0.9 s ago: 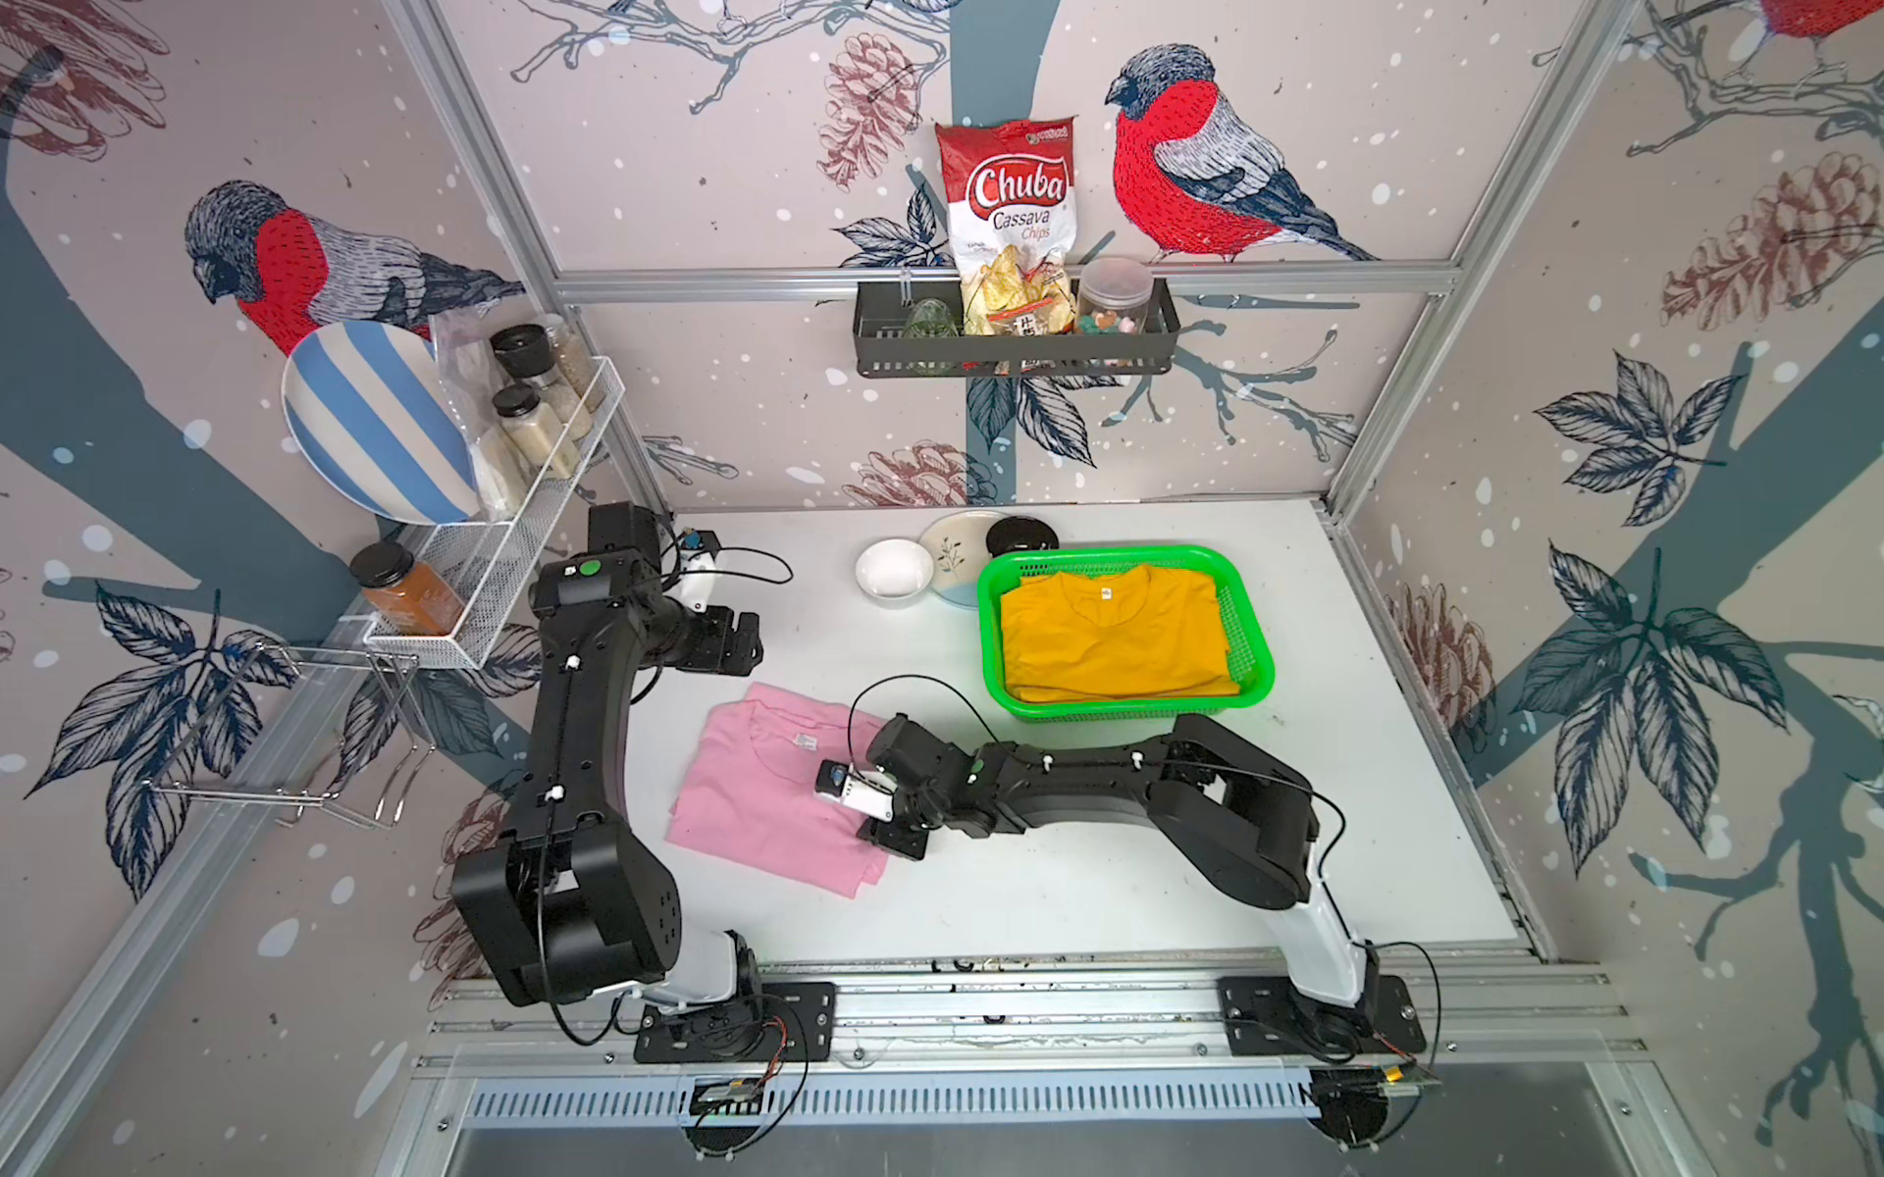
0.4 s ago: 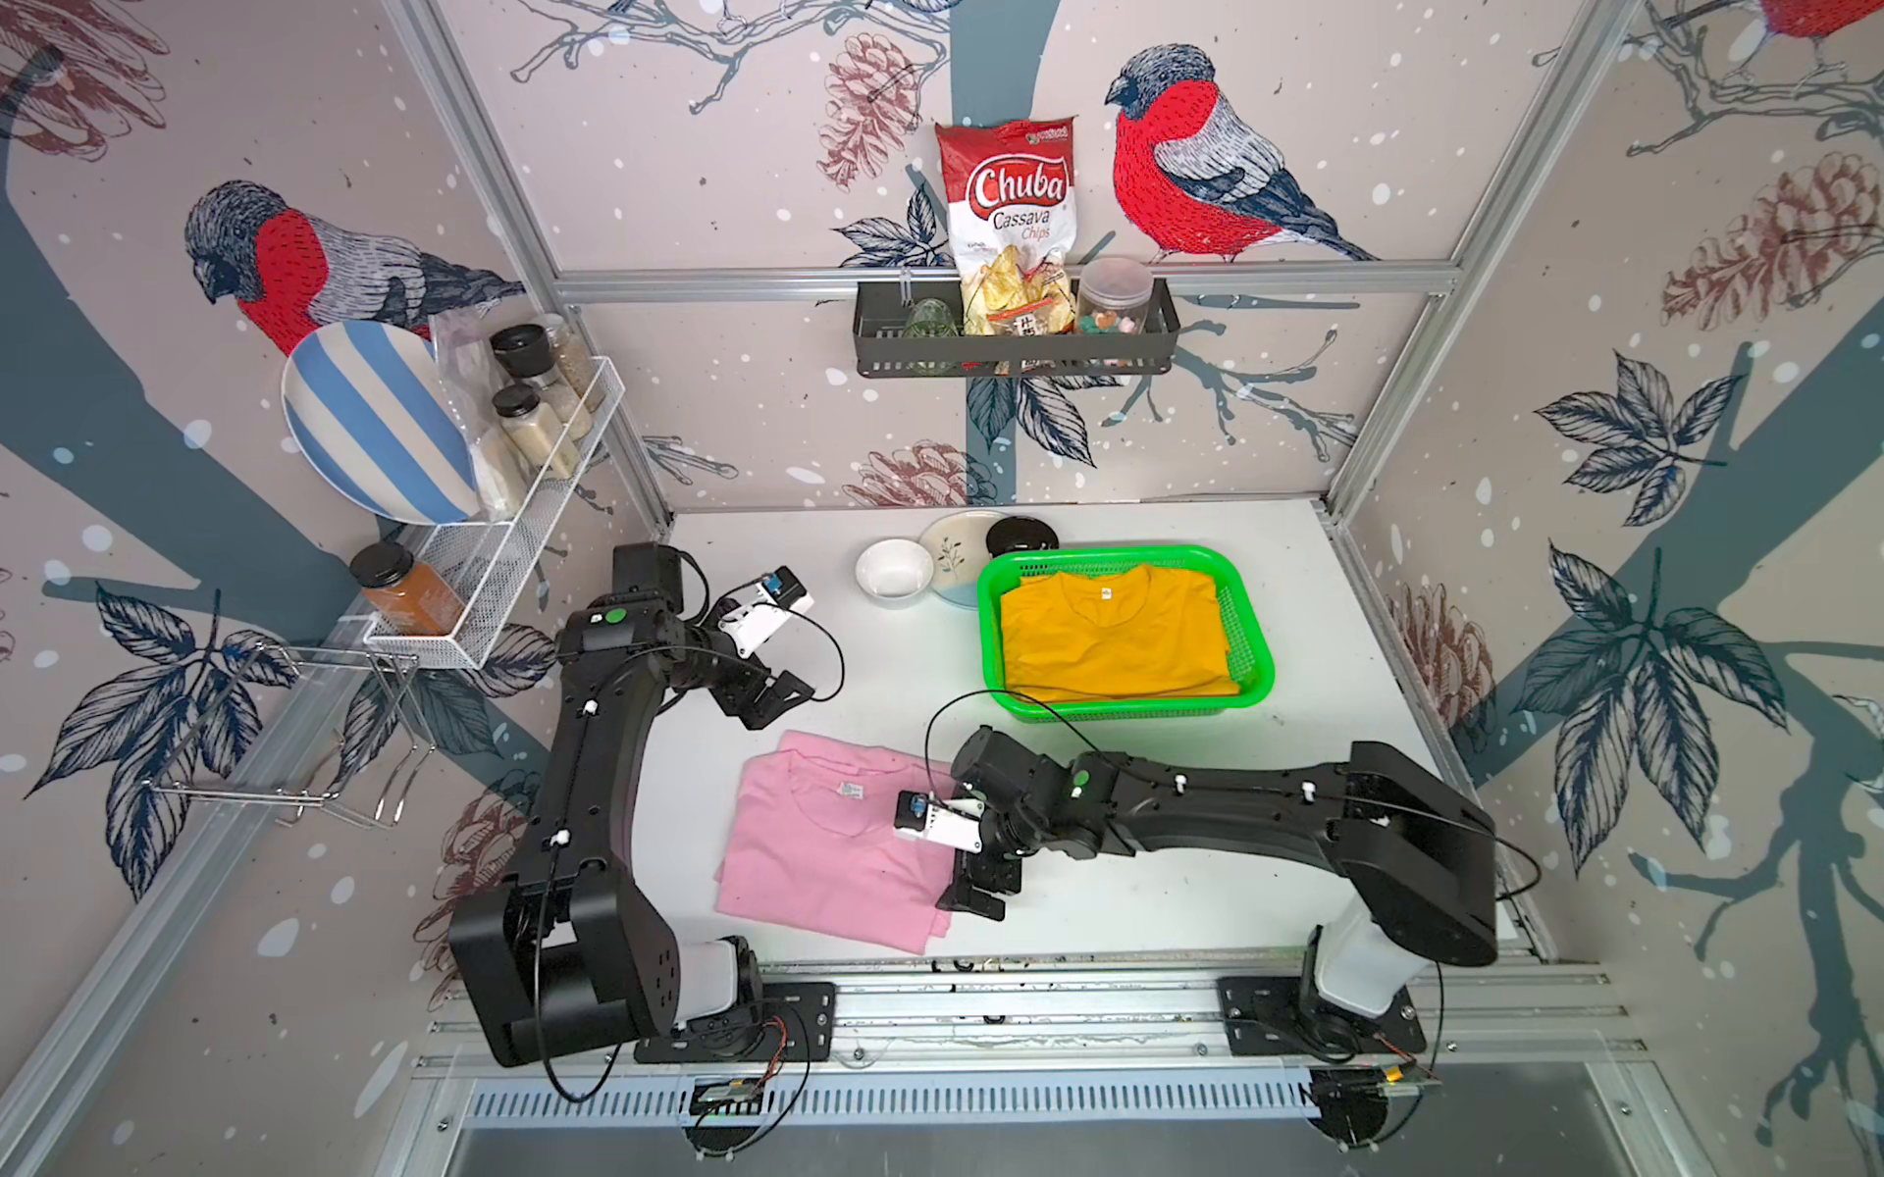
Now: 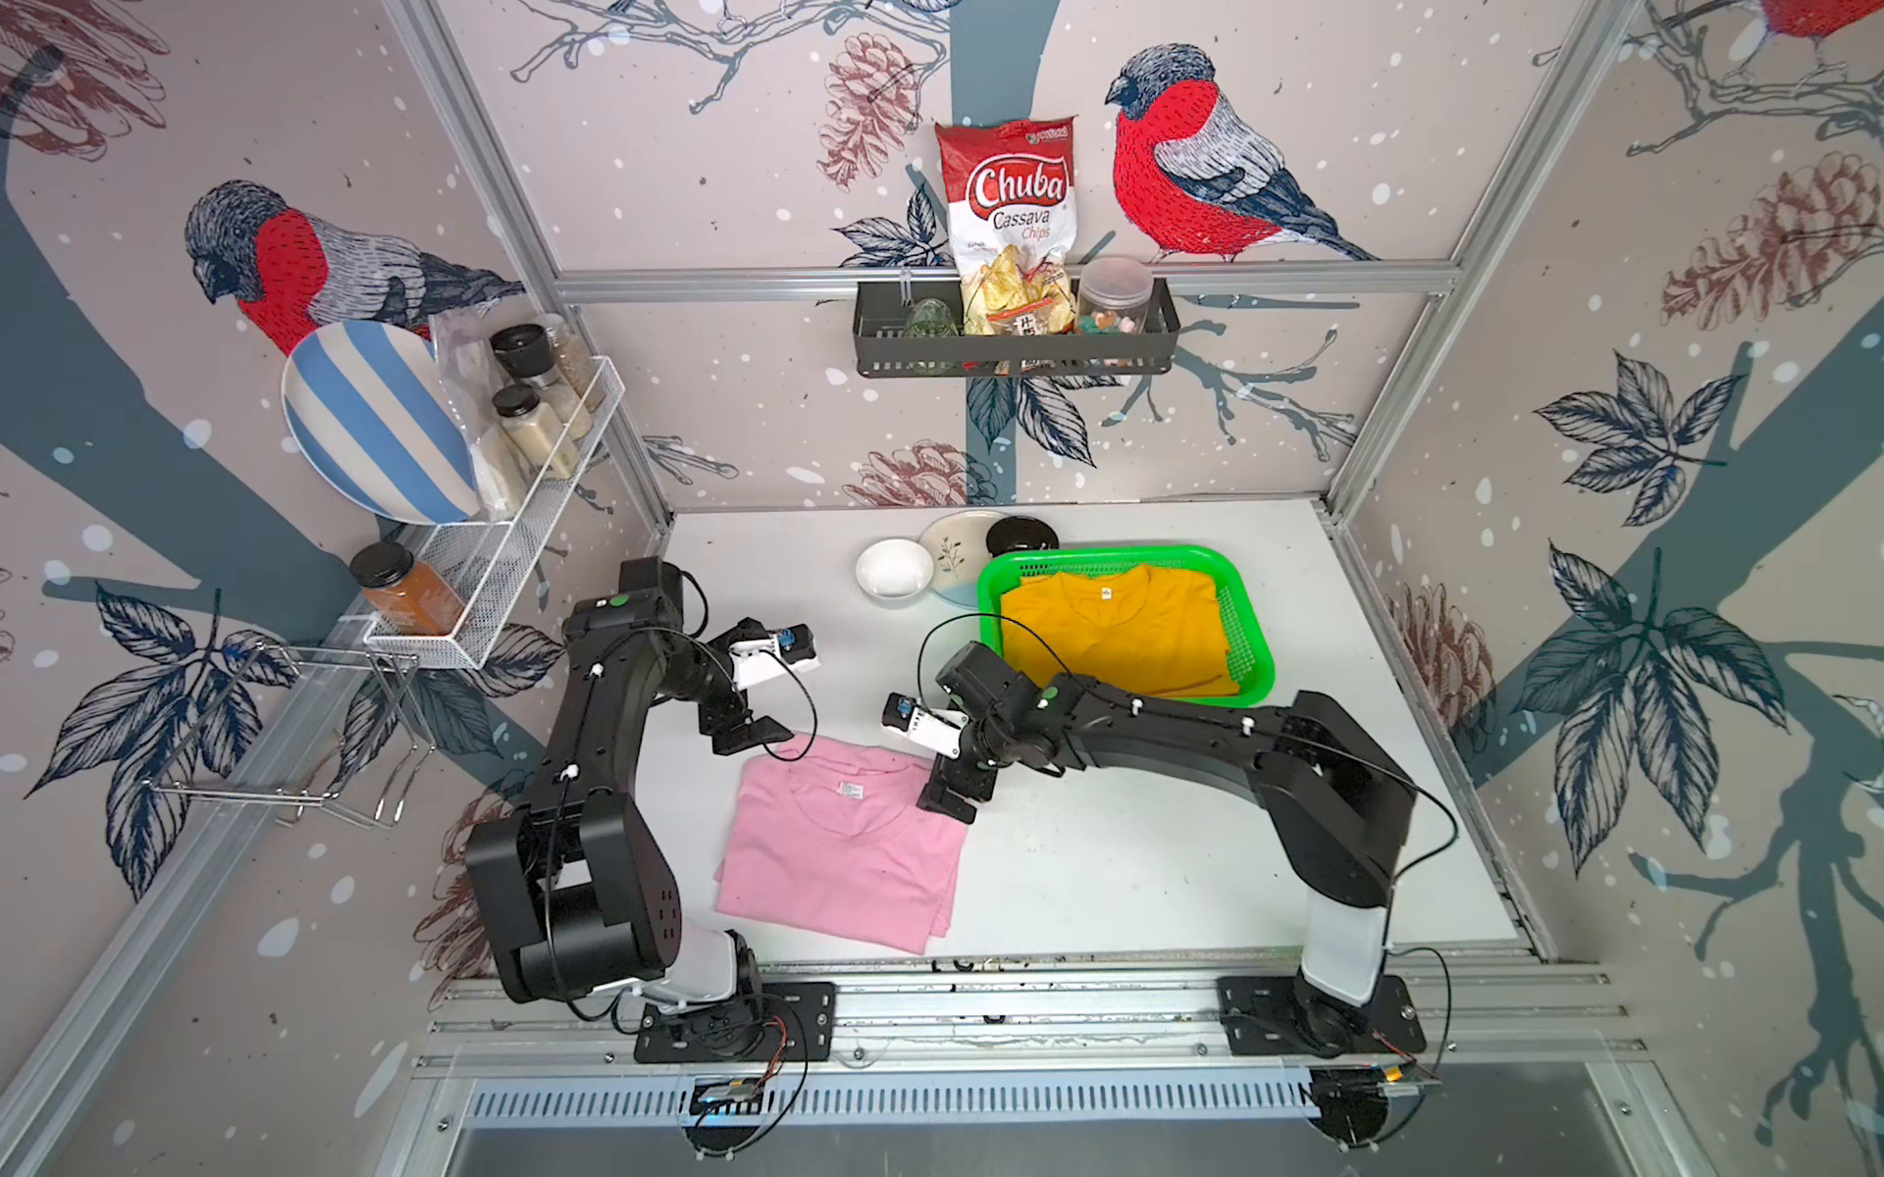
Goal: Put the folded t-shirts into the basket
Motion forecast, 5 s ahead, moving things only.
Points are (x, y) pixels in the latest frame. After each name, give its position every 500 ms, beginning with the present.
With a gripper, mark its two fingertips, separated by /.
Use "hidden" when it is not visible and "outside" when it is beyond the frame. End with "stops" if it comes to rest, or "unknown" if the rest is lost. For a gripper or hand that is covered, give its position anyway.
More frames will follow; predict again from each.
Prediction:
pink folded t-shirt: (845, 844) (849, 844) (857, 846) (868, 852) (868, 853) (875, 852) (904, 840) (981, 789) (1108, 700) (1137, 673) (1134, 638)
robot's left gripper: (781, 664)/(790, 735) (774, 688)/(768, 760) (796, 704)/(765, 774) (842, 709)/(801, 768) (862, 721)/(821, 776) (855, 738)/(830, 768) (841, 757)/(839, 759) (903, 731)/(900, 734) (1026, 641)/(1025, 645) (1057, 603)/(1056, 607) (1048, 588)/(1048, 592)
robot's right gripper: (922, 805)/(942, 734) (923, 796)/(932, 752) (935, 806)/(935, 802) (946, 810)/(946, 805) (946, 816)/(945, 811) (941, 804)/(940, 798) (961, 790)/(961, 784) (1043, 726)/(1045, 720) (1198, 651)/(1201, 647) (1207, 617)/(1210, 613) (1189, 577)/(1192, 574)

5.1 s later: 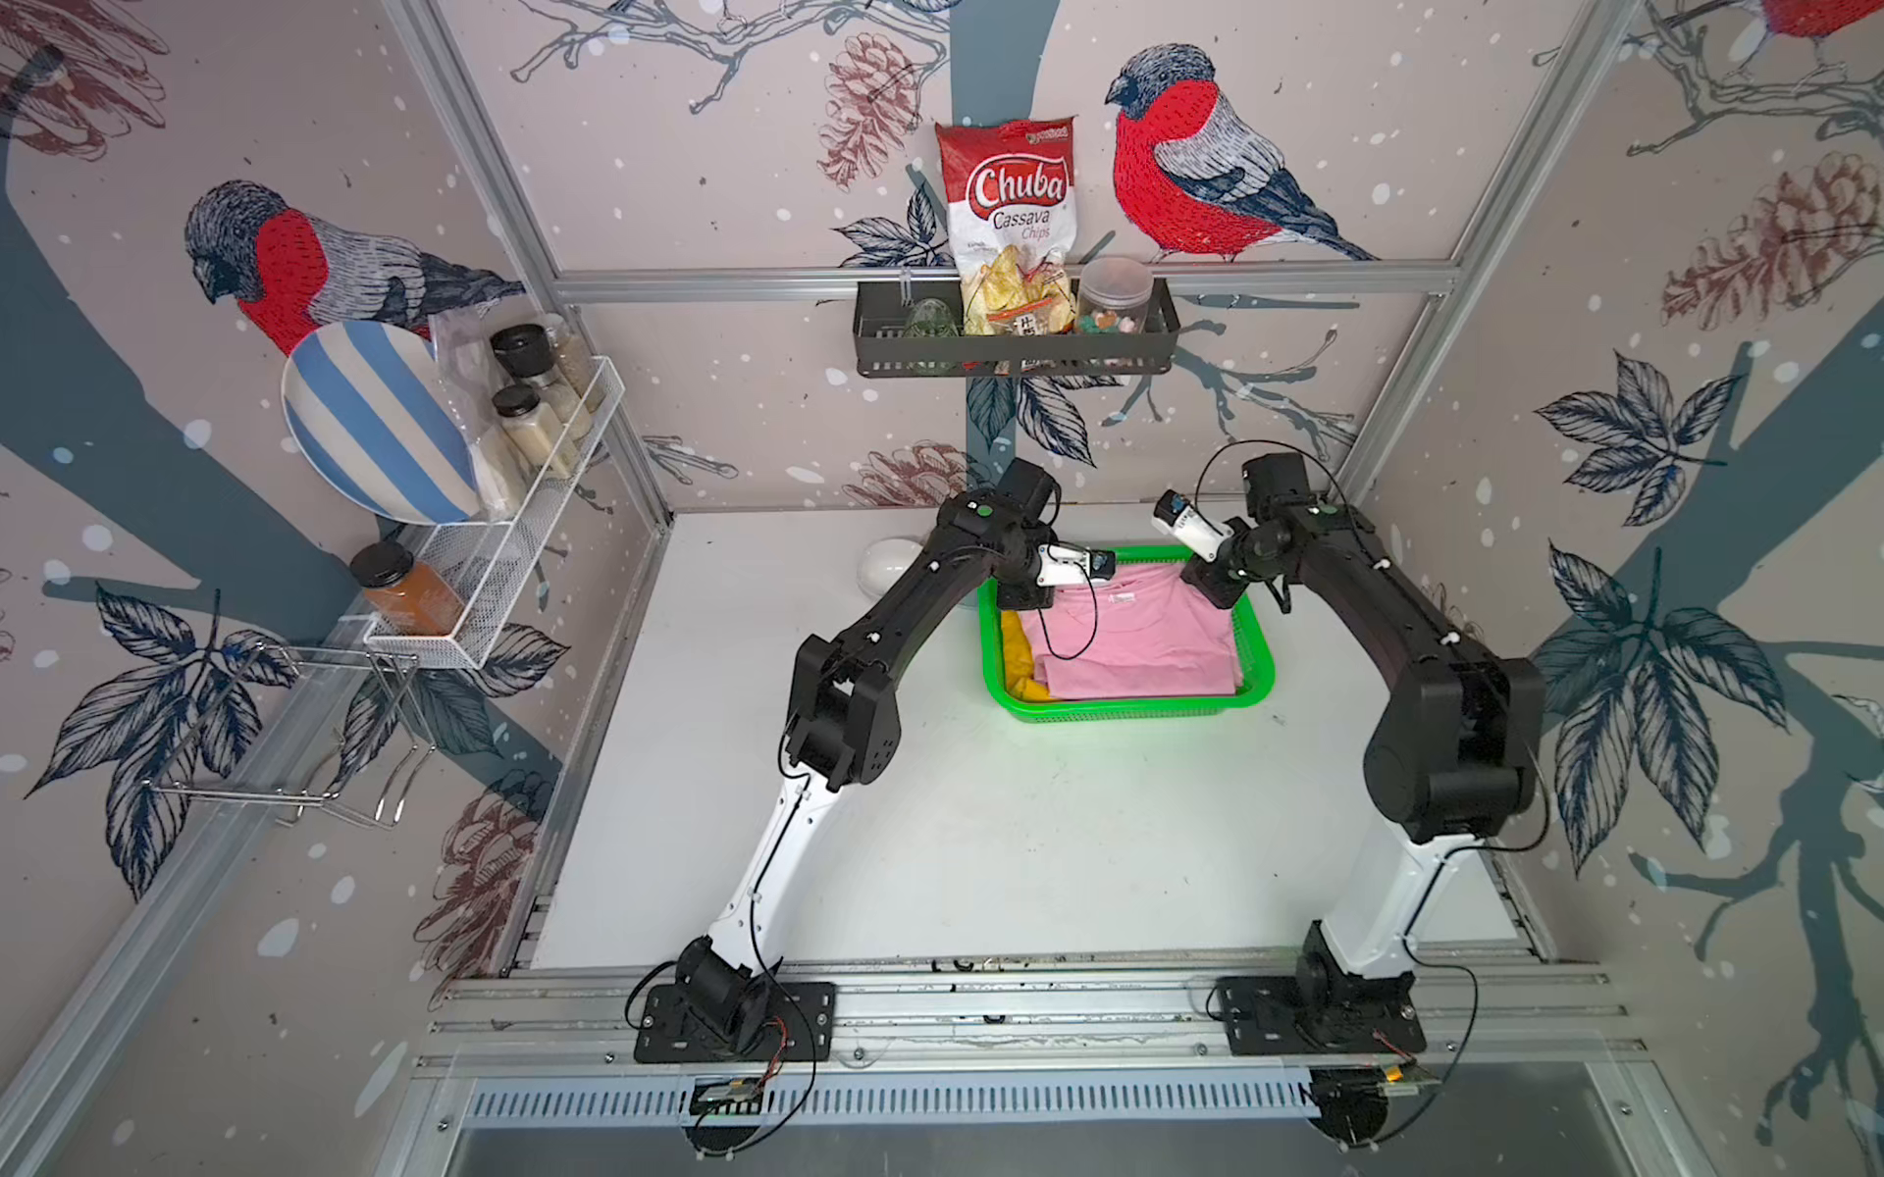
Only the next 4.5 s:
robot's left gripper: (1047, 587)/(1047, 591) (1040, 555)/(1043, 592) (1029, 459)/(1062, 523) (839, 525)/(909, 555) (732, 660)/(806, 662) (746, 693)/(816, 696) (742, 662)/(812, 662) stops
robot's right gripper: (1187, 577)/(1189, 573) (1172, 583)/(1201, 554) (1172, 505)/(1241, 460) (1248, 534)/(1345, 521) (1267, 678)/(1352, 698) (1251, 702)/(1330, 715) (1239, 653)/(1313, 666) stops

